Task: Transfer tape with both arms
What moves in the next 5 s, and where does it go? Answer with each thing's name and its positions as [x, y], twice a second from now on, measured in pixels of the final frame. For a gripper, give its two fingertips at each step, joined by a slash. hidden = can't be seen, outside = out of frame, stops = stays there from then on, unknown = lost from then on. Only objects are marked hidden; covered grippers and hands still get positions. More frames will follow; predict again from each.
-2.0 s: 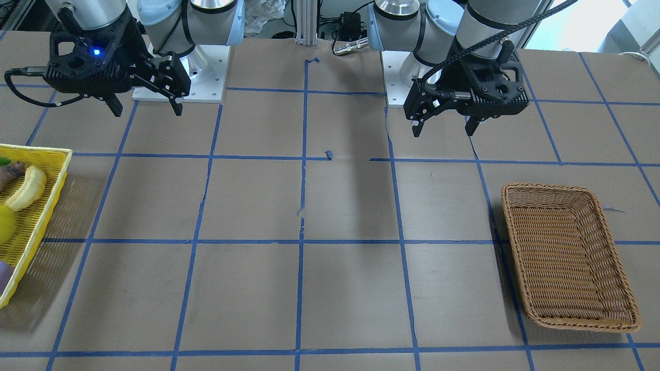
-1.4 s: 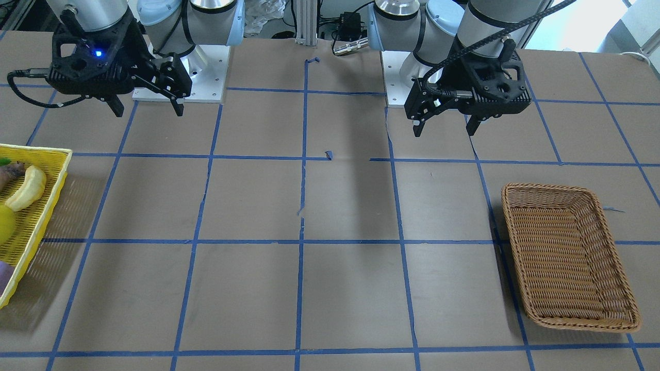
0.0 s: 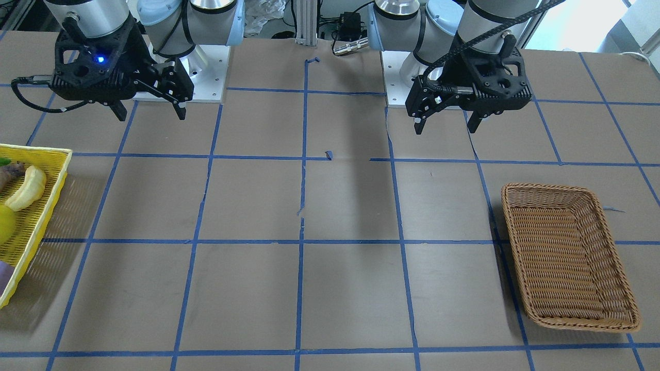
robot's right gripper: [182, 116]/[127, 117] [181, 116]/[127, 117] [176, 124]/[123, 124] [88, 146]/[34, 152] [8, 179]/outside [8, 208]/outside [10, 215]/outside [1, 220]/outside outside [29, 205]/[17, 206] [163, 215]/[152, 215]

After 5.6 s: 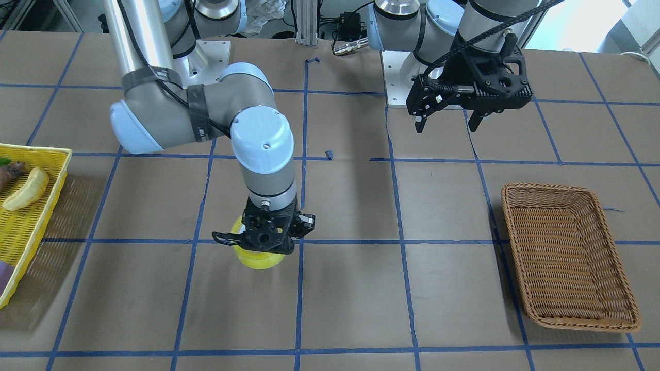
yellow tape roll: [259, 243] [278, 249] [296, 254] [306, 256] [306, 255] [306, 255] [306, 255] [307, 254] [322, 249] [419, 233] [516, 217]
robot's left gripper: [468, 129]/[420, 131] [469, 129]/[420, 130] [468, 129]/[420, 130] [468, 129]/[420, 131] [450, 147]/[405, 151] [382, 195]/[345, 209] [343, 226]/[311, 244] [332, 232]/[312, 244] [334, 240]/[326, 243] [424, 227]/[414, 228] [544, 221]/[534, 218]
robot's right gripper: [284, 238]/[275, 237] [319, 250]/[310, 249] [331, 252]/[318, 251] [320, 235]/[282, 231] [216, 201]/[168, 199] [191, 156]/[142, 156] [189, 150]/[138, 150] [188, 141]/[137, 141] stops

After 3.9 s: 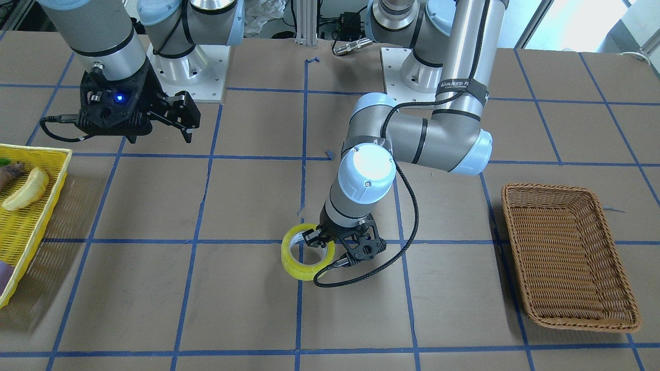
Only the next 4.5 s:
yellow tape roll: [307, 251] [404, 235] [501, 219] [538, 228] [554, 244] stops
robot's left gripper: [330, 239]/[322, 243] [406, 230]/[397, 231] [528, 220]/[518, 218] [586, 242]/[576, 239] [581, 249]/[568, 245] [592, 238]/[552, 225] [549, 194]/[501, 185] [468, 157]/[418, 154] [447, 143]/[396, 139] [447, 139]/[396, 135]

